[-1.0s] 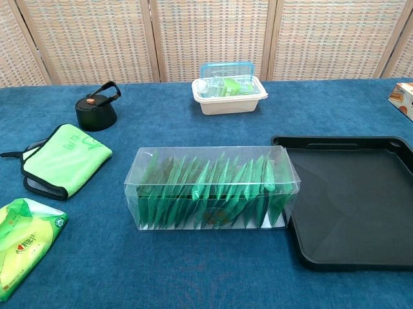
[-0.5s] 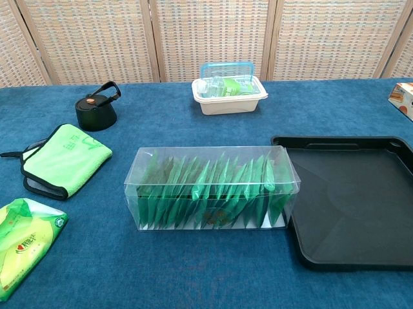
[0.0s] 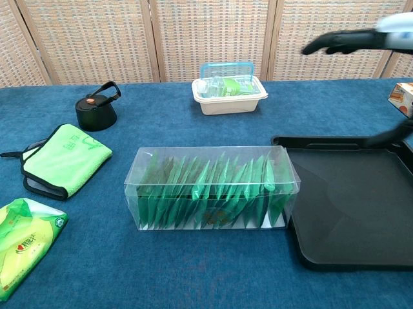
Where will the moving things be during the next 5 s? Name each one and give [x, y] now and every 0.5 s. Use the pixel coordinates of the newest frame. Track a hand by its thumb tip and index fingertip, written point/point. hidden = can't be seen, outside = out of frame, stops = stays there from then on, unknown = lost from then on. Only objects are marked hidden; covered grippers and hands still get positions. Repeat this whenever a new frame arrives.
clear plastic box with hinged lid: [212, 187] [212, 187] [211, 187] [207, 182] [204, 172] [204, 162] [204, 169] stops
green tea packet: [229, 192] [229, 192] [228, 191] [225, 189] [221, 185] stops
green tea packet: [217, 191] [217, 191] [216, 190] [213, 187] [209, 183] stops
green tea packet: [223, 191] [223, 191] [222, 191] [218, 188] [214, 184] stops
five-fingered robot hand: [363, 144]/[303, 52] [248, 180]/[187, 102] [226, 190]/[177, 122] [221, 172]/[182, 115] [225, 123]/[197, 83] [247, 88]/[229, 53] [248, 96]/[228, 56] [231, 120]/[200, 91] [225, 167]/[188, 147] [227, 177]/[195, 160] [221, 178]/[204, 169]

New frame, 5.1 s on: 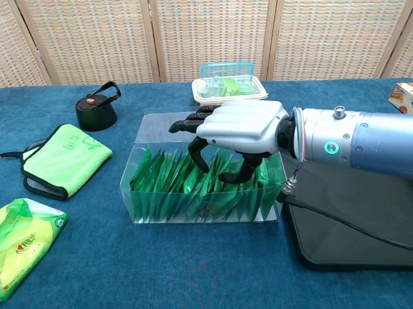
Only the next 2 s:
green tea packet: [218, 185] [217, 176] [224, 157] [266, 113] [332, 86]
green tea packet: [209, 183] [209, 175] [213, 159] [244, 118] [314, 89]
green tea packet: [214, 184] [213, 178] [218, 164] [241, 141] [256, 159]
five-fingered robot hand: [219, 177]/[206, 171] [213, 163]/[207, 161] [216, 139]/[211, 137] [256, 83]/[249, 78] [335, 48]/[326, 46]

